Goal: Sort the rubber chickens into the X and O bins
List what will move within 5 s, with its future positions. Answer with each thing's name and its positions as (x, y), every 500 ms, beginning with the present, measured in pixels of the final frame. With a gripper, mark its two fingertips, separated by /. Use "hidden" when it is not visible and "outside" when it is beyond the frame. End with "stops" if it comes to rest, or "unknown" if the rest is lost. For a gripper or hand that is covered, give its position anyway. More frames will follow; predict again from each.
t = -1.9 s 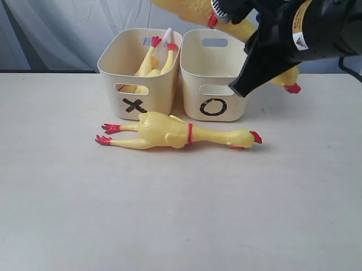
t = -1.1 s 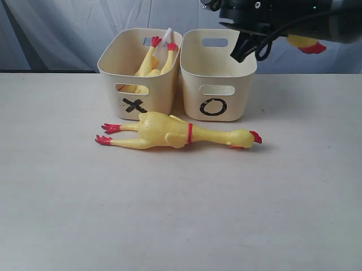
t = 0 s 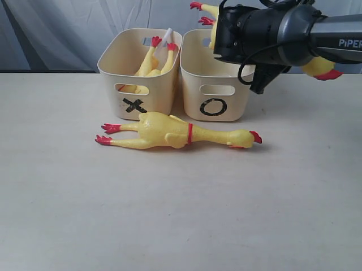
yellow rubber chicken: (257, 41) (249, 50) hidden hidden hidden (234, 69) (233, 70) (234, 70) hidden hidden hidden
robot's right gripper: (292, 61)/(298, 50) (284, 70)/(290, 59) (281, 73)/(291, 56) (278, 66)/(288, 47) (243, 63)/(251, 44) (235, 71)/(250, 32) (218, 69)/(232, 27) (147, 81)/(175, 43) (133, 125)/(160, 84) (174, 155)/(186, 110) (199, 149)/(207, 112)

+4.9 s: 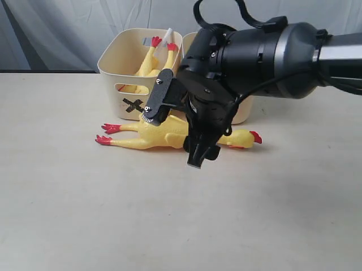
yellow rubber chicken: (175, 134) (175, 134) (175, 134) (175, 134) (175, 134) (176, 134) (181, 137) (188, 145) (177, 143) (151, 88) (166, 38)
robot's right gripper: (201, 154)/(213, 115) (207, 146)/(213, 112) (206, 156)/(209, 124) (210, 157)/(212, 125) (209, 157)/(211, 125) (213, 155)/(213, 135) (222, 150)/(222, 142) (224, 160)/(226, 152) (215, 170)/(219, 163) (184, 130)/(190, 123) (190, 41)/(199, 38)

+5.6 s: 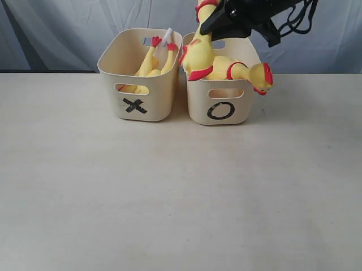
yellow rubber chicken: (205, 20) (203, 31) (200, 42) (196, 46) (197, 52) (197, 55) (196, 54) (196, 55) (197, 57) stops
robot's right gripper: (197, 32)/(203, 37) (187, 50)/(193, 56) (194, 64)/(200, 69) (187, 57)/(192, 63) (189, 65)/(194, 70) (189, 68)/(194, 73) (186, 65)/(191, 71) (181, 59)/(194, 73) (176, 52)/(193, 72) (172, 19)/(197, 51) outside/(226, 23)

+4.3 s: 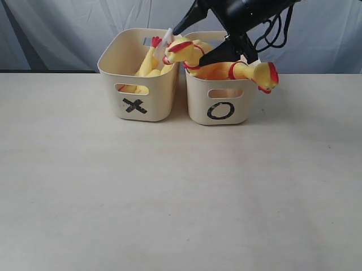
robot's right gripper: (172, 33)/(196, 63) (179, 2)/(206, 34) outside outside outside outside outside outside outside outside outside

